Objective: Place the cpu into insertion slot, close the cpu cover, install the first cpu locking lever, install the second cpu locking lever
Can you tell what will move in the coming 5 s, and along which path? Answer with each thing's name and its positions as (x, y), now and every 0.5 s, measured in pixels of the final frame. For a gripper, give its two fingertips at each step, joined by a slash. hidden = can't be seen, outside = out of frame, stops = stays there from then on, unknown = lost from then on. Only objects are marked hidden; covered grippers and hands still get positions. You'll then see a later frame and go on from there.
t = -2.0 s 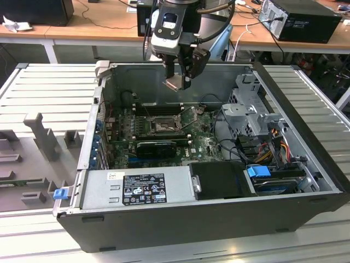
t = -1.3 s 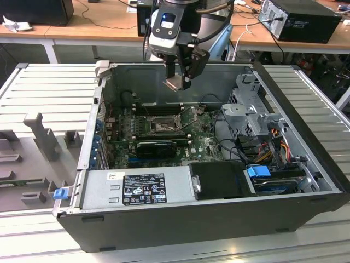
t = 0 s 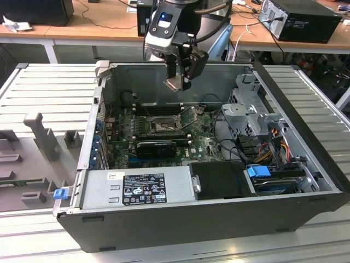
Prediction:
silver cpu chip: (177, 83) (177, 84) (177, 84) (177, 84) (177, 85) (176, 85) (176, 86) (176, 86) (175, 88) (174, 90) (174, 92)
gripper: (185, 90)/(173, 80) (184, 91)/(174, 81) (184, 92)/(174, 81) (183, 92)/(174, 81) (183, 92)/(174, 81) (183, 92)/(174, 81) (182, 93)/(175, 82) (180, 94)/(174, 83) (180, 95)/(175, 84) (176, 98)/(173, 86) (175, 101)/(173, 89)

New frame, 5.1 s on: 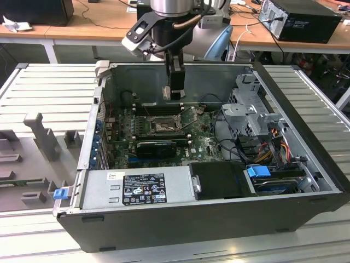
silver cpu chip: (173, 93) (173, 95) (172, 98) (172, 102) (170, 104) (168, 107) (166, 110) (165, 112) (165, 115) (165, 117) (165, 119)
gripper: (175, 101)/(173, 89) (175, 103)/(172, 91) (174, 107)/(171, 95) (173, 110)/(170, 98) (170, 112)/(167, 101) (167, 114)/(165, 102) (166, 116)/(165, 105) (166, 120)/(164, 108) (166, 122)/(164, 111) (165, 124)/(164, 113) (165, 126)/(164, 115)

